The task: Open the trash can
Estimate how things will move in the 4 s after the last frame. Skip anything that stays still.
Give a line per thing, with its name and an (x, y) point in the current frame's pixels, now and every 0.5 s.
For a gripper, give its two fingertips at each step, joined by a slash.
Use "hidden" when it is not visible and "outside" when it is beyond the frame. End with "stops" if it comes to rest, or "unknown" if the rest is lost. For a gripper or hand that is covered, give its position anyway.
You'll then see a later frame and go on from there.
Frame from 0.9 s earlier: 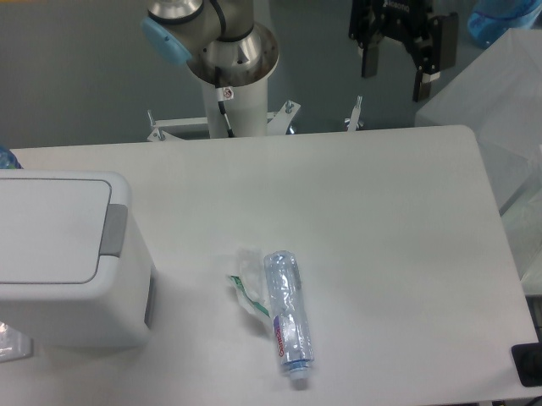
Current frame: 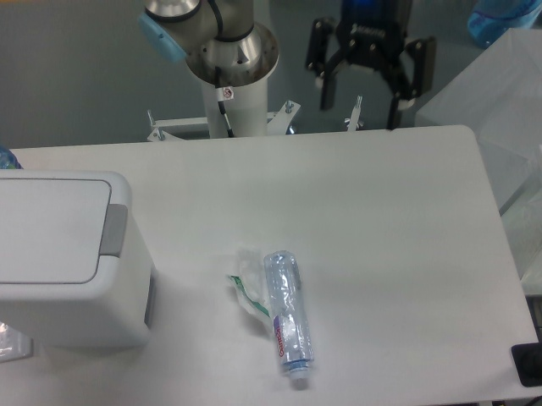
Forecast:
gripper: (392, 125)/(330, 108) (331, 191)/(260, 175) (258, 215)/(188, 198) (216, 227)/(148, 211) (193, 243)/(128, 226) (184, 247)/(120, 228) (180, 249)/(117, 230) stops

